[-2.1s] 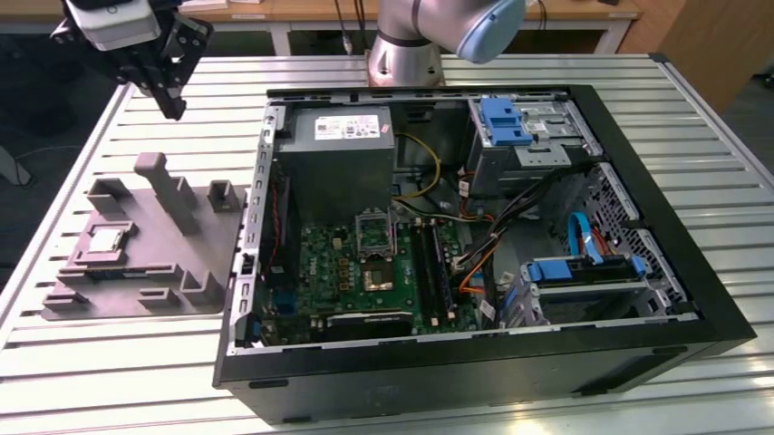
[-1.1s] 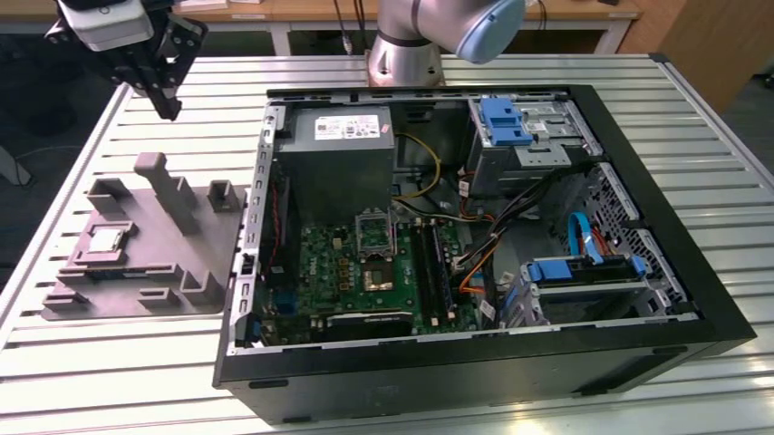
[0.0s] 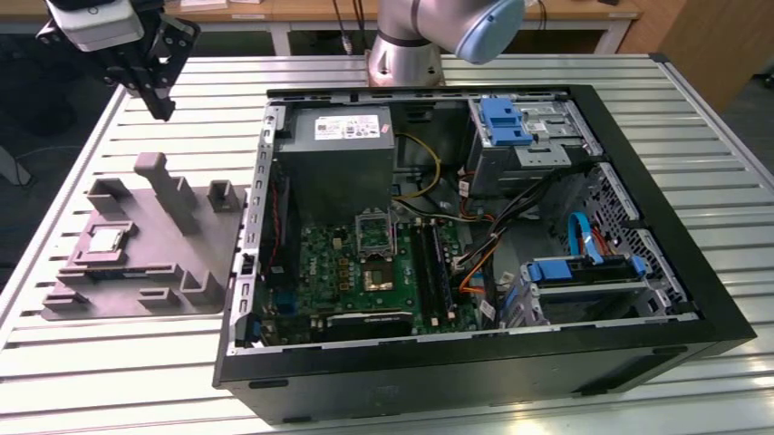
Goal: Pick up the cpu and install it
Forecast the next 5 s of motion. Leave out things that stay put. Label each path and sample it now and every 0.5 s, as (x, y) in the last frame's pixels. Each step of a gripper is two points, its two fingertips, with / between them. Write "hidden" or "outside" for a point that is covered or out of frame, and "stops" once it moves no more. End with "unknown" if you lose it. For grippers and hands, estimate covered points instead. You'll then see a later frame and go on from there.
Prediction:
gripper: (169, 125)/(169, 125) (166, 125)/(165, 125) (163, 125)/(163, 125) (161, 125)/(161, 125) (158, 125)/(158, 125) (158, 125)/(158, 125) (158, 125)/(158, 125) (153, 126)/(153, 126) (142, 127)/(142, 127) (132, 128)/(131, 128) (123, 129)/(123, 129)

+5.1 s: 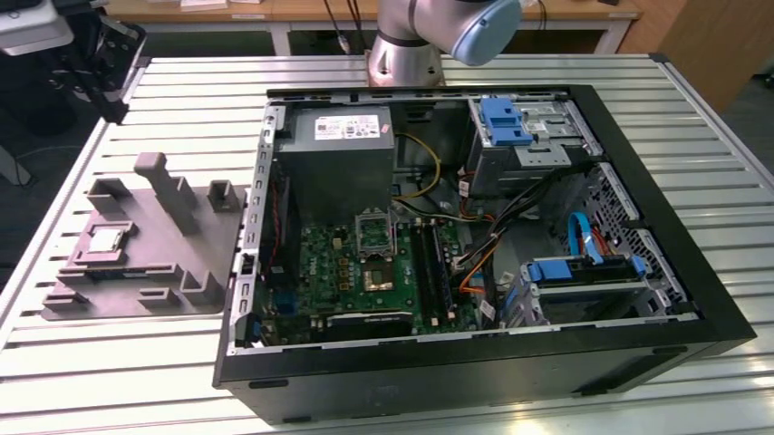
gripper: (122, 129)/(122, 129) (120, 129)/(120, 129) (120, 129)/(119, 129) (116, 129)/(115, 129) (106, 130)/(106, 130) (101, 130)/(100, 130) (100, 130)/(100, 130) (99, 130)/(99, 130) (98, 130)/(97, 130) stops

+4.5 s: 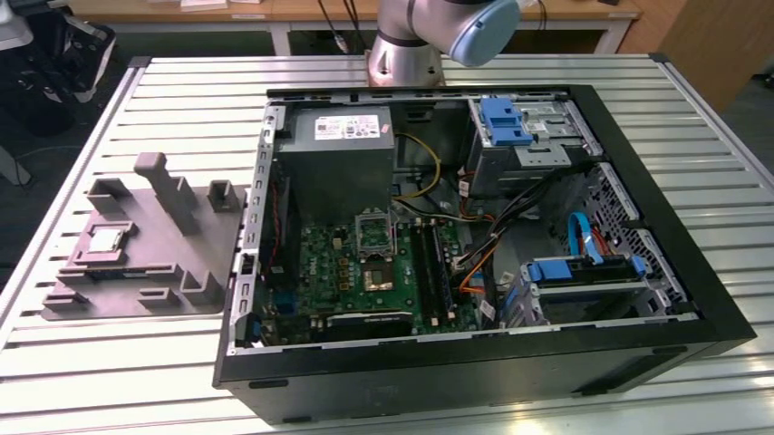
gripper: (96, 130)/(95, 130) (93, 131)/(92, 131) (90, 131)/(89, 131) (85, 131)/(84, 131) (73, 132)/(73, 132) (55, 134)/(55, 134) (39, 135)/(38, 135) (25, 137)/(24, 137) (19, 137)/(18, 137) stops

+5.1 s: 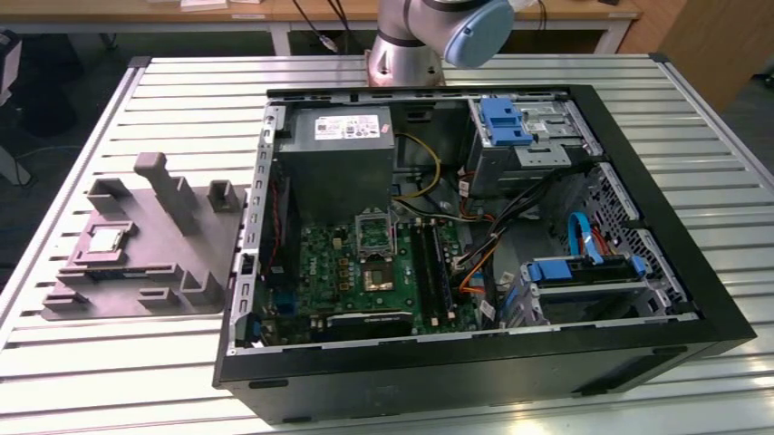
gripper: (18, 137)/(17, 137) (24, 138)/(11, 138) (33, 137)/(1, 137) (38, 136)/outside (40, 136)/outside (39, 137)/outside (40, 137)/outside (41, 138)/outside (42, 139)/outside (45, 143)/outside (46, 144)/outside

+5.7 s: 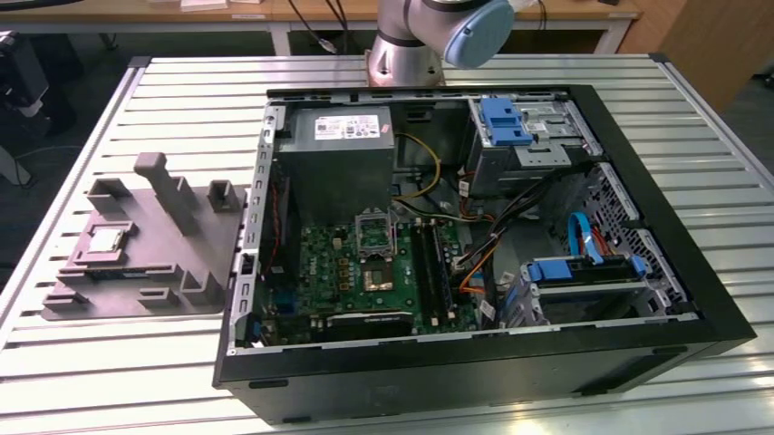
gripper: (47, 145)/outside (48, 146)/outside (49, 147)/(1, 147) (49, 148)/(1, 148) (50, 150)/(2, 151) (51, 157)/(3, 157) (53, 159)/(5, 159) (55, 161)/(8, 162) (56, 162)/(9, 163) (58, 165)/(11, 165) (62, 168)/(14, 170)

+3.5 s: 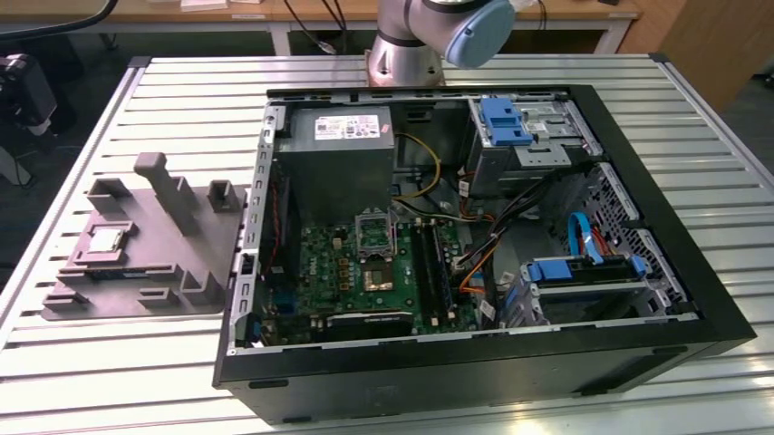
gripper: (55, 161)/(8, 162) (56, 162)/(9, 163) (58, 165)/(11, 165) (62, 168)/(14, 170) (67, 174)/(20, 176) (72, 180)/(26, 182) (76, 186)/(31, 188) (80, 192)/(36, 193) (86, 196)/(35, 199) (90, 202)/(40, 204) (95, 207)/(45, 209)

